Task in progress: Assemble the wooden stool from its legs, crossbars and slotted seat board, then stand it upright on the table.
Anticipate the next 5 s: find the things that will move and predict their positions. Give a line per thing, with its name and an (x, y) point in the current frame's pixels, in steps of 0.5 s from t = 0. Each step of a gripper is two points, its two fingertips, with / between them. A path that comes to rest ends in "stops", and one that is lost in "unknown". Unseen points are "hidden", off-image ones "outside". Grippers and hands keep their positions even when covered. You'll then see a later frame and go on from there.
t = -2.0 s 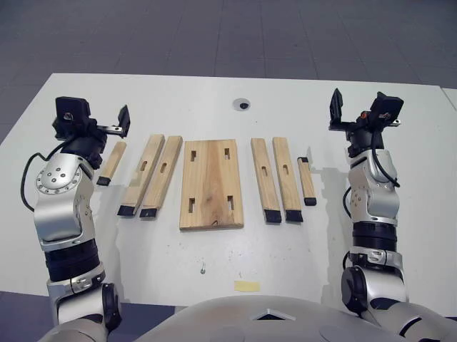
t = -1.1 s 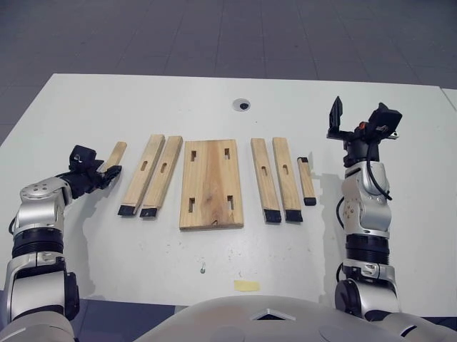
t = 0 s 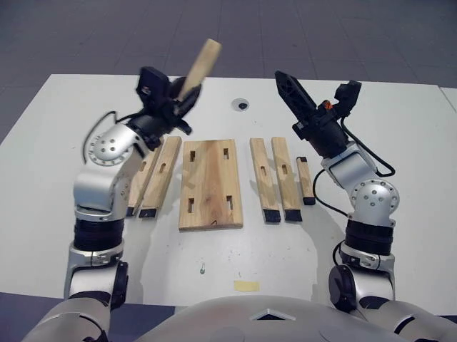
short wooden crossbar with one black end: (195, 75) (244, 105) (249, 113) (260, 120) (285, 130) (289, 155) (297, 147) (302, 146) (301, 145) (294, 145) (291, 145)
slotted wooden leg with black end: (266, 180) (266, 180) (266, 180) (266, 180) (266, 180) (268, 179) (281, 175) (288, 172) stops
slotted wooden leg with black end: (287, 179) (287, 179) (287, 179) (287, 179) (287, 179) (289, 179) (298, 177) (305, 176) stops
short wooden crossbar with two black ends: (307, 181) (307, 181) (307, 181) (307, 181) (307, 181) (307, 181) hidden hidden hidden (319, 178) (319, 178)
left gripper: (183, 78)/(201, 85) (233, 107)/(247, 115) (238, 114)/(251, 124) (236, 116)/(251, 127) (202, 97)/(229, 109) (149, 92)/(201, 99) (160, 76)/(209, 92) (166, 71)/(213, 91) stops
right gripper: (276, 71)/(280, 89) (248, 80)/(253, 94) (252, 89)/(256, 101) (262, 98)/(265, 107) (291, 108)/(293, 118) (295, 137)/(297, 146) (299, 129)/(306, 137) (301, 128)/(310, 135) (298, 128)/(311, 133) (297, 88)/(319, 93) (281, 68)/(314, 69)

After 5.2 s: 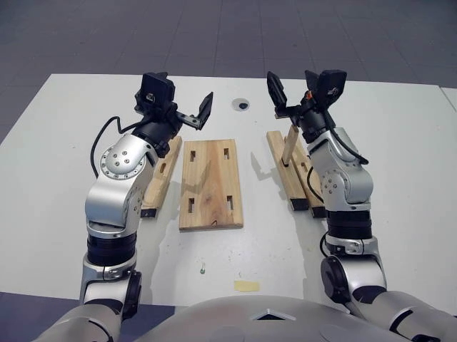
short wooden crossbar with one black end: (291, 145) (291, 145) (292, 146) (293, 146) (293, 146) (293, 146) (294, 146) (293, 135) (292, 107) (278, 95) (274, 105)
slotted wooden leg with black end: (287, 170) (287, 170) (287, 170) (287, 170) (287, 170) (287, 170) (287, 170) (283, 156) (275, 121) (241, 98) (227, 95)
slotted wooden leg with black end: (306, 176) (306, 176) (307, 176) (307, 176) (307, 176) (311, 176) (318, 177) stops
short wooden crossbar with two black ends: (319, 178) (319, 178) (319, 178) (319, 178) (319, 178) (323, 179) (332, 180) (334, 180) hidden (334, 180) (334, 180)
left gripper: (166, 73)/(213, 91) (167, 73)/(214, 93) (167, 86)/(211, 103) (164, 96)/(207, 111) (161, 100)/(205, 115) (160, 103)/(203, 117) (162, 104)/(204, 119) (170, 101)/(210, 111) (184, 91)/(219, 86) (197, 69)/(225, 48) (200, 57)/(221, 39)
right gripper: (269, 71)/(307, 71) (280, 0)/(334, 0) (299, 0)/(346, 4) (307, 38)/(349, 36) (285, 130)/(320, 118) (272, 186)/(299, 172) (276, 191)/(304, 176) (273, 179)/(298, 166) (273, 146)/(294, 135) (250, 134)/(270, 119) (238, 137)/(257, 120)

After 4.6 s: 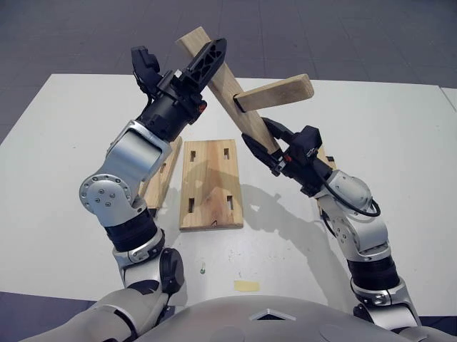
short wooden crossbar with one black end: (273, 94) (274, 108) (210, 60) (180, 75) (199, 96) (202, 111) (187, 124) (195, 136) (220, 137) (208, 130) (201, 129)
slotted wooden leg with black end: (161, 177) (161, 177) (161, 177) (161, 177) (161, 177) (161, 177) (171, 177) stops
wooden seat board with four slots: (211, 184) (211, 184) (211, 184) (211, 184) (211, 184) (211, 184) (212, 184) (217, 188) (231, 191) (239, 192) (238, 190)
slotted wooden leg with black end: (231, 95) (226, 95) (165, 66) (139, 76) (162, 93) (164, 106) (149, 119) (157, 130) (185, 129) (172, 122) (166, 121)
left gripper: (200, 63)/(226, 39) (200, 56)/(220, 38) (127, 24)/(144, 8) (104, 38)/(121, 27) (135, 58)/(151, 50) (141, 71)/(158, 64) (123, 86)/(140, 79) (135, 96)/(152, 91) (168, 94)/(185, 90) (155, 86)/(171, 82) (149, 85)/(165, 81)
right gripper: (242, 134)/(262, 118) (237, 138)/(256, 120) (240, 161)/(258, 137) (234, 133)/(255, 111) (227, 140)/(244, 120) (246, 113)/(266, 93) (263, 145)/(286, 130) (268, 159)/(292, 146) (273, 188)/(292, 168) (269, 250)/(275, 221) (237, 236)/(243, 218)

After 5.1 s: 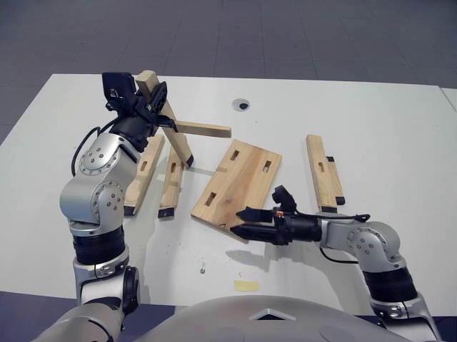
short wooden crossbar with one black end: (201, 129) (203, 124) (205, 118) (205, 126) (206, 134) (212, 136) (217, 136) (220, 135) (217, 128) (216, 127) (217, 137)
wooden seat board with four slots: (238, 190) (237, 166) (236, 166) (231, 162) (229, 160) stops
slotted wooden leg with black end: (166, 121) (167, 116) (166, 110) (167, 118) (169, 123) (177, 121) (183, 119) (186, 117) (182, 112) (181, 114) (180, 125)
left gripper: (149, 85)/(166, 81) (149, 81)/(165, 76) (144, 73)/(161, 67) (144, 82)/(161, 77) (147, 87)/(165, 83) (160, 81)/(178, 79) (171, 77)/(189, 76) (176, 75)/(194, 74) (170, 68)/(187, 67) (167, 72)/(185, 69) (164, 89)/(181, 86)
right gripper: (230, 229)/(236, 214) (226, 195)/(239, 180) (252, 190)/(267, 178) (244, 193)/(259, 181) (244, 191)/(261, 181) (244, 189)/(262, 179) stops

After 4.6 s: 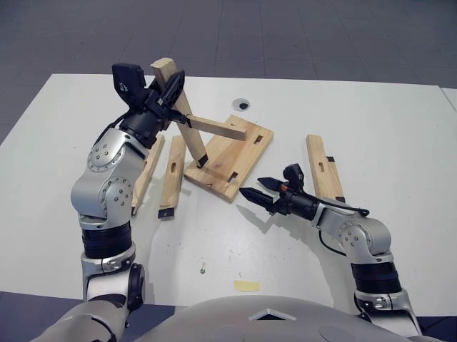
short wooden crossbar with one black end: (216, 128) (217, 139) (217, 151) (220, 157) (222, 153) (222, 152) (229, 149) stops
slotted wooden leg with black end: (141, 175) hidden hidden hidden hidden (141, 175) (143, 176) (143, 176) (138, 152) (133, 114) (143, 73)
slotted wooden leg with black end: (181, 115) (179, 127) (177, 140) (180, 144) (183, 139) (183, 138) (188, 137) stops
left gripper: (167, 73)/(184, 71) (163, 93)/(180, 89) (158, 114)/(175, 108) (163, 120)/(180, 115) (169, 118)/(192, 115) (128, 24)/(185, 23) (152, 23)/(203, 20) (121, 75)/(171, 75) (96, 101)/(143, 103) (106, 100)/(141, 102) (127, 86)/(153, 91)
right gripper: (239, 189)/(257, 179) (241, 188)/(259, 178) (242, 187)/(261, 177) (243, 185)/(262, 176) (241, 183)/(260, 175) (239, 185)/(258, 177) (240, 187)/(259, 179) (241, 187)/(260, 179) (251, 176)/(271, 171) (267, 158)/(289, 157) (278, 117)/(298, 124)

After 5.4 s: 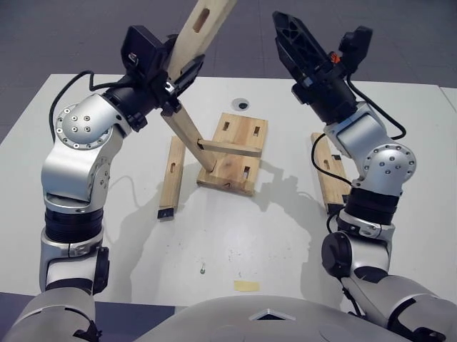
short wooden crossbar with one black end: (229, 148) (244, 151) (251, 153) (251, 153) (251, 153) (251, 154) (261, 161) (267, 154) (269, 143) stops
slotted wooden leg with black end: (199, 26) (229, 32) (247, 41) (248, 44) (331, 44) (350, 52) (340, 70) (333, 90) (323, 106) (313, 113) (305, 119)
wooden seat board with four slots: (233, 154) (241, 155) (243, 157) (243, 157) (243, 157) (243, 157) (246, 163) (246, 162) (245, 157) stops
slotted wooden leg with black end: (189, 137) (201, 142) (208, 147) (208, 147) (208, 147) (209, 148) (219, 161) (230, 160) (235, 150) stops
left gripper: (177, 36)/(204, 55) (204, 41)/(231, 63) (220, 48)/(243, 73) (221, 50)/(243, 76) (205, 46)/(230, 82) (211, 93)/(225, 133) (232, 137)/(237, 168) (243, 131)/(252, 155) (246, 117)/(259, 139) (248, 117)/(261, 138) (250, 117)/(263, 138)
right gripper: (274, 12)/(276, 37) (263, 0)/(268, 13) (265, 0)/(268, 0) (271, 0)/(273, 6) (357, 5)/(356, 17) (373, 14)/(373, 30) (355, 35)/(358, 51) (338, 63)/(348, 74) (319, 84)/(337, 90) (306, 93)/(327, 97) (296, 100)/(318, 102)

